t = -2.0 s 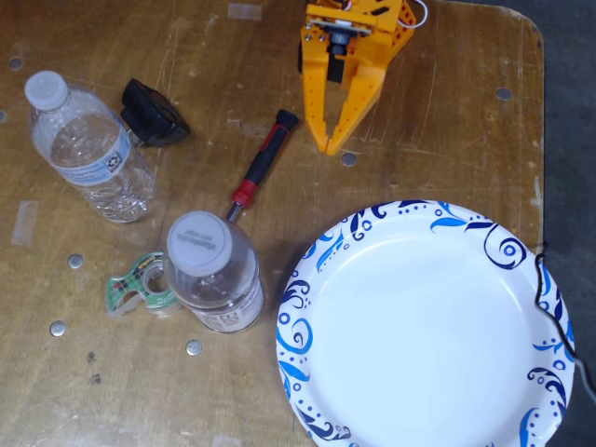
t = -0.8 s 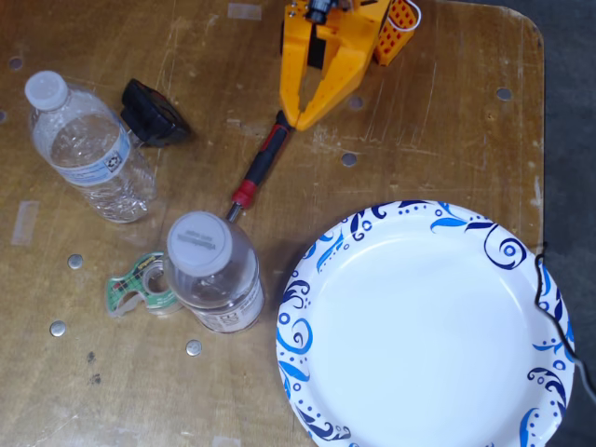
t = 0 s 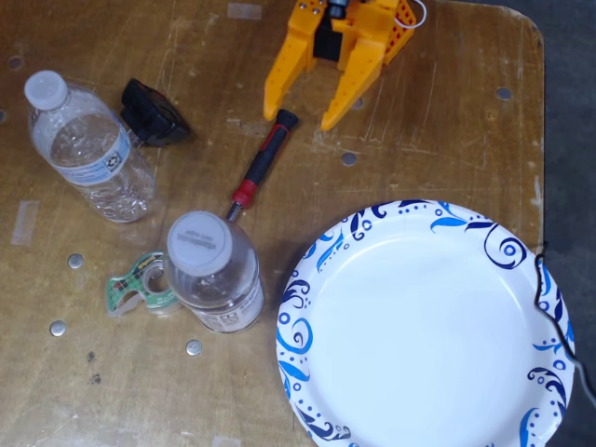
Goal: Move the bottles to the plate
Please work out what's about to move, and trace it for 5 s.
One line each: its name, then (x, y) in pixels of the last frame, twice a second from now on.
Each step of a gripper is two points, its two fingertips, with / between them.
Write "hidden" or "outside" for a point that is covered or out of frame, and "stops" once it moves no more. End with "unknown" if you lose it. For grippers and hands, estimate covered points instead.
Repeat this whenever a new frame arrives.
vitaminwater bottle with wide cap: (214, 273) (214, 273) (214, 273) (214, 273) (214, 273) (215, 273) (216, 273) (208, 276) (203, 274) (291, 275) (376, 269)
gripper: (318, 124)/(286, 124) (308, 160)/(247, 158) (259, 204)/(201, 194) (244, 254)/(183, 240) (233, 282)/(173, 265) (216, 281)/(158, 262) (210, 299)/(154, 279) (200, 294)/(165, 283) (173, 273)/(139, 262) (287, 274)/(243, 272) (450, 241)/(398, 253)

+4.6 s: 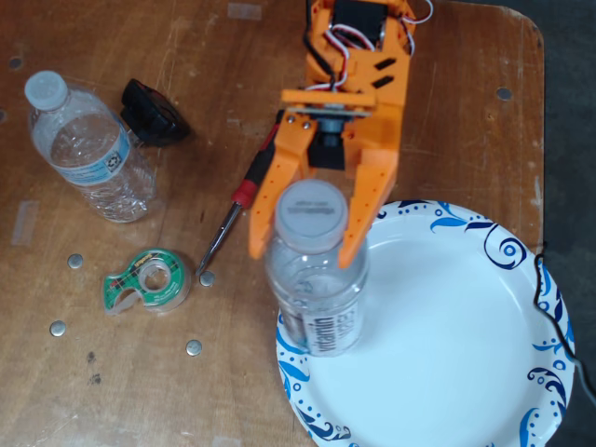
vitaminwater bottle with wide cap: (318, 269) (390, 269) (463, 268) (490, 270) (487, 274) (485, 276) (485, 274) (490, 273) (490, 276) (497, 275) (489, 274)
gripper: (320, 270)/(274, 271) (487, 239)/(434, 253) (562, 249)/(510, 266) (584, 287)/(535, 305) (567, 287)/(520, 303) (566, 286)/(520, 302) (561, 285)/(516, 301) (570, 282)/(524, 299) (572, 281)/(508, 305) (593, 274)/(522, 304) outside/(541, 305)

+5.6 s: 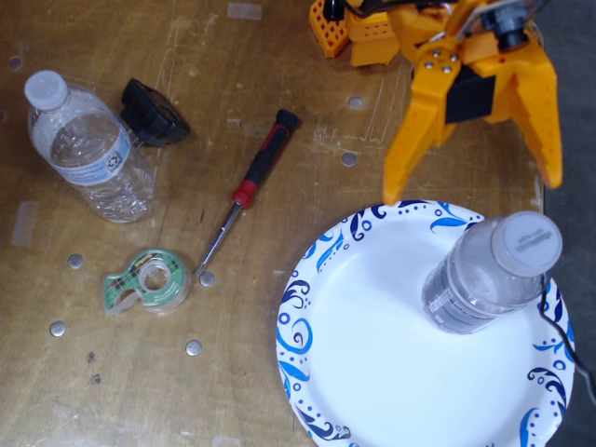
clear water bottle with blue label: (90, 149) (90, 149) (90, 149) (90, 149) (90, 149) (90, 149) (90, 149) (90, 149) (90, 149) (90, 147) (102, 172)
gripper: (536, 193)/(438, 238) (403, 107)/(319, 129) (261, 51)/(194, 43) (199, 55)/(149, 34) (136, 112)/(96, 86) (66, 127)/(34, 95) (40, 132)/(12, 99) (32, 141)/(5, 107) (29, 143)/(16, 126) (6, 110)/(1, 101) outside

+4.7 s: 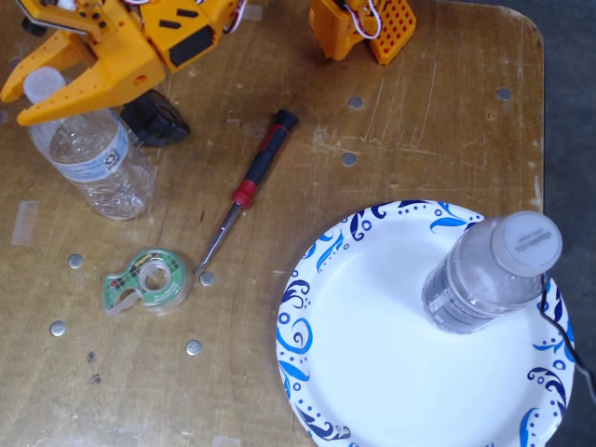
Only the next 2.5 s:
clear water bottle with blue label: (89, 145) (110, 190) (194, 244) (319, 285) (367, 284) (370, 273)
gripper: (8, 113)/(3, 104) (2, 114)/outside (167, 215)/(147, 211) (348, 269)/(325, 271) (388, 297)/(366, 298) (392, 309)/(372, 309)

